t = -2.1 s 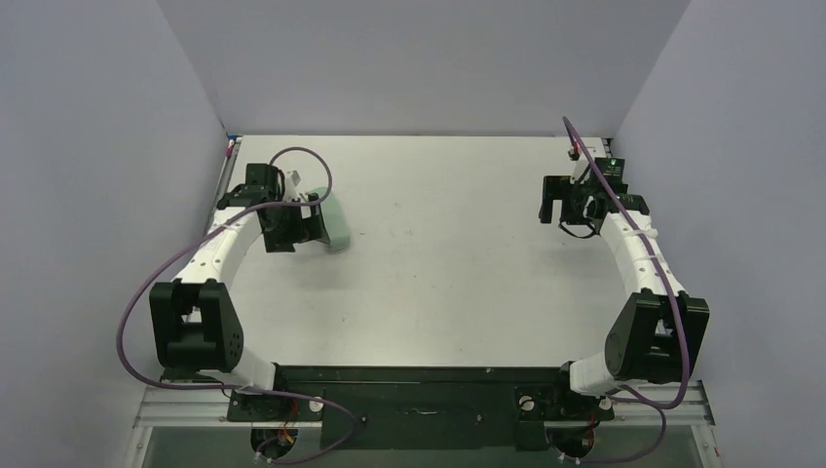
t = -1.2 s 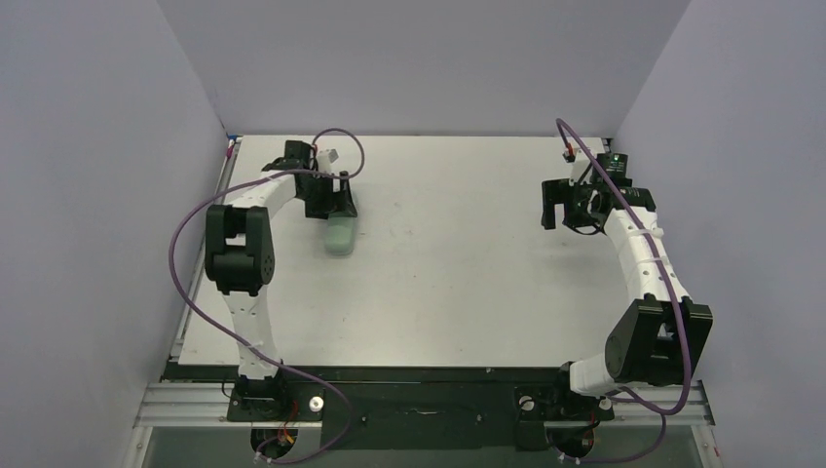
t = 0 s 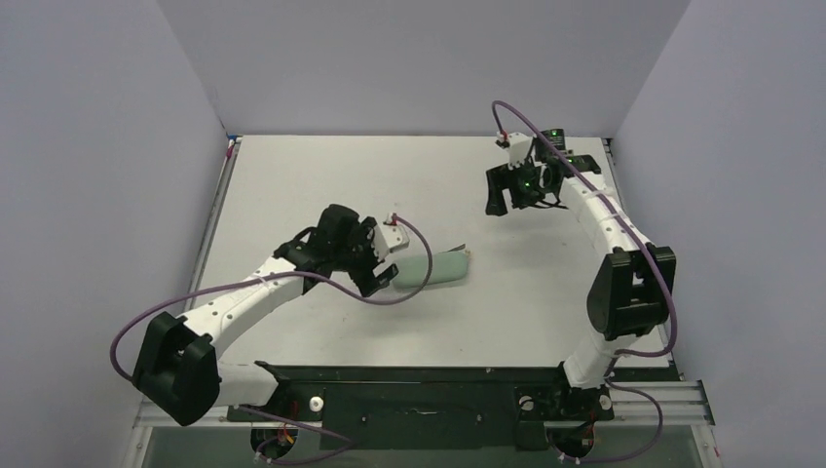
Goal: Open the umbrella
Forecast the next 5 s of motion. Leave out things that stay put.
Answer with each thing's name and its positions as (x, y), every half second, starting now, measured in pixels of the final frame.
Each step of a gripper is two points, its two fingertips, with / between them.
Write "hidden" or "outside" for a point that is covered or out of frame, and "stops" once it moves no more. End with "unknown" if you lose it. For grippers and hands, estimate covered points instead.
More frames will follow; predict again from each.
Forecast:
mint green zippered umbrella case: (430, 269) (429, 269) (422, 270) (420, 270) (419, 269) (424, 264) (434, 251) (440, 239) stops
robot's left gripper: (377, 254)/(389, 282) (394, 296)/(401, 311) (387, 253)/(402, 262) (393, 251)/(413, 259) (341, 240)/(367, 250) (377, 274)/(395, 285) (413, 267)/(420, 271) (403, 266)/(413, 273) (408, 270)/(418, 277) (415, 266)/(422, 271) (418, 269)/(418, 269)
robot's right gripper: (485, 209)/(504, 200) (445, 227)/(452, 223) (442, 280)/(449, 277) (451, 261)/(463, 247) (428, 232)/(439, 211) (430, 263)/(450, 261) (428, 259)/(446, 265) (432, 250)/(442, 256) stops

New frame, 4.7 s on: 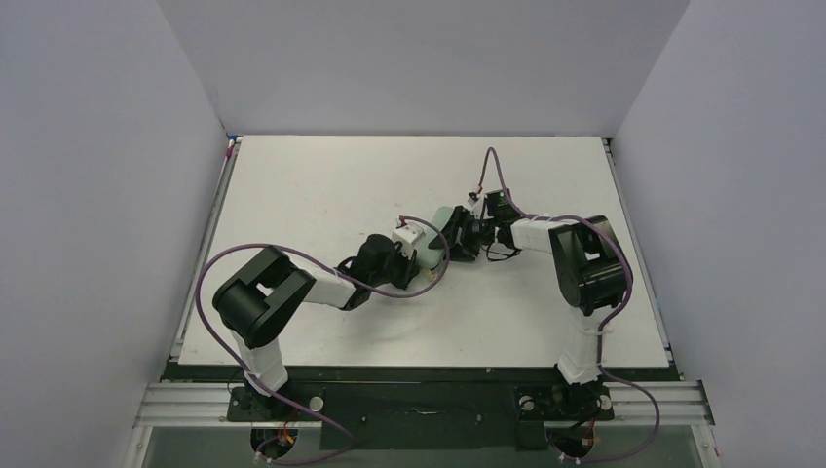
mint green zippered umbrella case: (439, 238) (433, 236) (429, 239) (432, 259) (437, 274) (449, 271) (463, 274) (469, 278) (472, 277) (466, 270) (463, 268)
robot's left gripper: (420, 269)/(420, 269) (411, 265)/(411, 265) (410, 262)/(410, 262) (412, 259)/(412, 259) (413, 250)/(413, 250) (410, 254)/(410, 254) (425, 277)/(425, 277) (429, 281)/(429, 281) (435, 290)/(435, 290) (428, 284)/(428, 284) (419, 270)/(419, 270)
robot's right gripper: (432, 252)/(439, 258) (428, 248)/(437, 254) (424, 249)/(434, 252) (430, 265)/(437, 266) (440, 291)/(445, 294) (460, 263)/(469, 266) (486, 264)/(501, 265) (504, 279)/(523, 289) (481, 279)/(498, 289) (485, 269)/(489, 271) (484, 271)/(489, 273)

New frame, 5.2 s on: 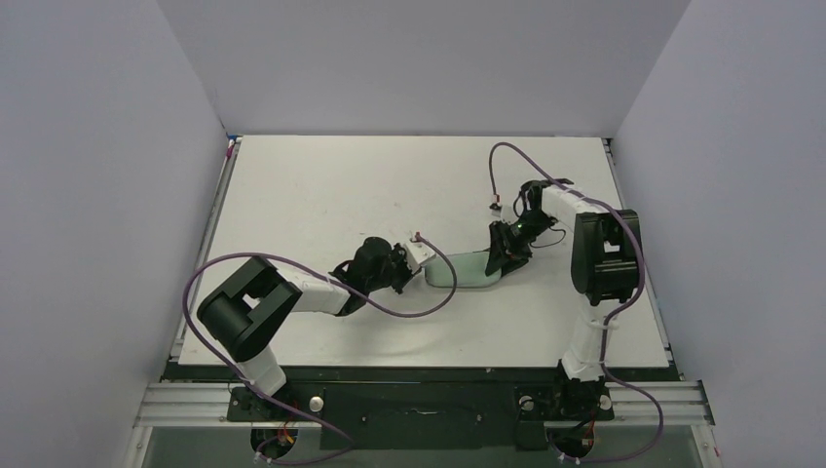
mint green zippered umbrella case: (463, 269) (465, 270) (462, 263) (458, 258) (453, 256) (453, 256) (455, 256) (458, 261) (459, 264) stops
robot's left gripper: (421, 268)/(421, 268) (425, 273)/(425, 273) (429, 286)/(429, 286) (442, 294)/(442, 294) (443, 294)/(443, 294) (443, 293)/(443, 293) (432, 285)/(432, 285) (425, 263)/(425, 263) (421, 275)/(427, 287) (443, 289)/(447, 296) (448, 291)/(449, 294)
robot's right gripper: (483, 273)/(488, 275) (485, 274)/(490, 274) (492, 256)/(509, 260) (471, 261)/(486, 269) (458, 257)/(472, 264) (456, 262)/(464, 265) (460, 262)/(460, 262) (462, 267)/(462, 267) (464, 269)/(465, 269) stops

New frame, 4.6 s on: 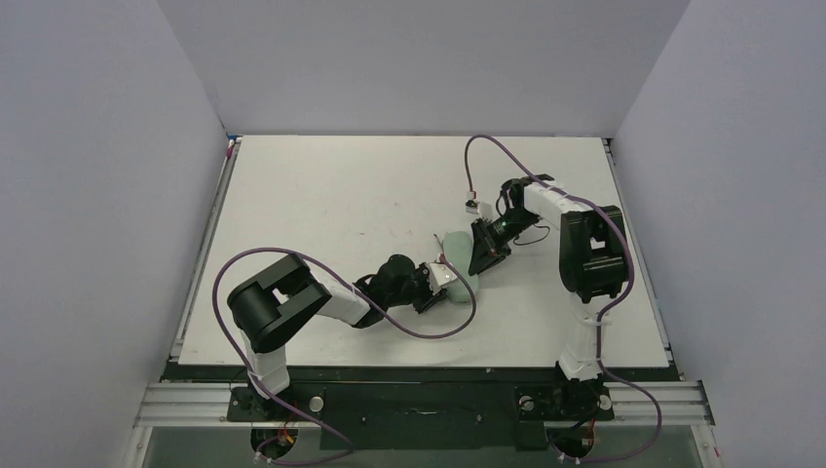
mint green zippered umbrella case: (461, 266) (462, 267) (462, 268) (462, 269) (463, 269) (463, 268) (460, 268) (452, 266) (439, 259) stops
robot's left gripper: (445, 289)/(447, 294) (448, 290)/(450, 296) (450, 292)/(454, 304) (452, 298)/(453, 299) (448, 288)/(448, 288) (442, 261)/(442, 261) (414, 239)/(437, 259) (392, 239)/(421, 251) (399, 243)/(427, 251) (382, 236)/(412, 236) (401, 230)/(430, 230)
robot's right gripper: (466, 272)/(466, 272) (466, 273)/(467, 273) (468, 273)/(468, 273) (468, 273)/(468, 273) (468, 273)/(468, 273) (468, 274)/(468, 274) (465, 269)/(470, 269) (452, 266)/(456, 266) (432, 253)/(438, 252) (422, 258)/(427, 255) (431, 255)/(434, 252)

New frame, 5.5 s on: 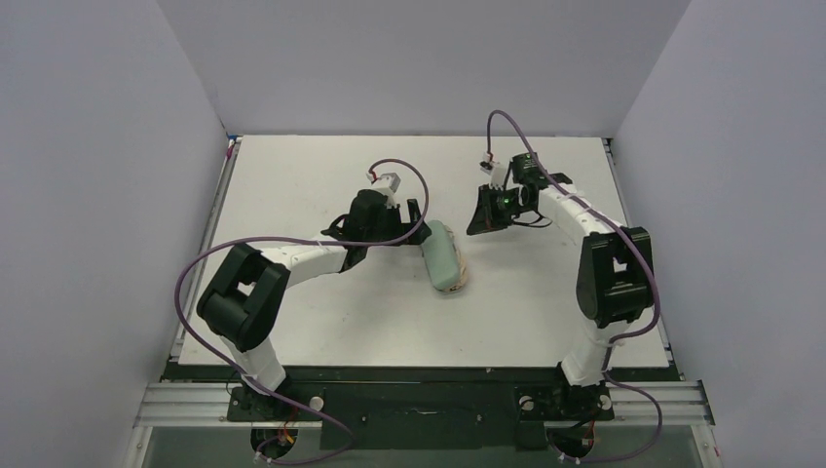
mint green zippered umbrella case: (443, 256) (441, 256) (435, 257) (430, 261) (453, 248) (470, 238) (474, 239) (484, 236) (511, 233) (537, 230) (545, 230)
folded beige umbrella: (449, 257) (448, 258) (444, 259) (437, 260) (463, 242) (471, 214) (438, 228) (448, 239) (447, 222) (443, 204) (416, 186)
robot's left gripper: (402, 230)/(430, 230) (400, 233)/(428, 234) (394, 237)/(422, 238) (361, 239)/(390, 235) (350, 234)/(380, 231) (335, 224)/(365, 221) (314, 215)/(346, 211) (309, 218)/(340, 215) (312, 215)/(343, 214) (339, 207)/(364, 209) (384, 195)/(401, 196)
robot's right gripper: (464, 232)/(464, 232) (443, 247)/(448, 247) (431, 254)/(444, 252) (426, 257)/(429, 256) (453, 233)/(454, 233) (484, 193)/(485, 193) (406, 228)/(407, 227) (440, 232)/(441, 232) (504, 226)/(505, 225) (454, 206)/(455, 205) (412, 173)/(413, 172)

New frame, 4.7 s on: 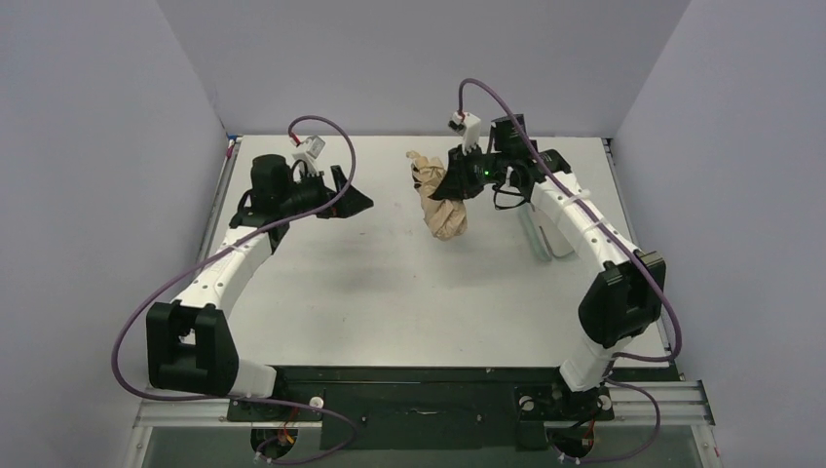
folded beige umbrella: (438, 195) (406, 182) (398, 170) (389, 155) (389, 150) (390, 148) (391, 159) (407, 179) (408, 185) stops
robot's left gripper: (351, 201)/(372, 201) (392, 193)/(408, 195) (398, 184)/(400, 184) (388, 165)/(390, 164) (395, 162)/(396, 162) (394, 161)/(395, 160) (384, 159)/(391, 157) (358, 148)/(380, 151) (386, 178)/(401, 177) (389, 178)/(398, 177) (393, 176)/(394, 176)
robot's right gripper: (435, 191)/(435, 190) (404, 178)/(405, 178) (403, 172)/(406, 170) (404, 175)/(414, 165) (394, 188)/(401, 178) (390, 190)/(398, 179) (396, 190)/(398, 188) (411, 205)/(416, 203) stops

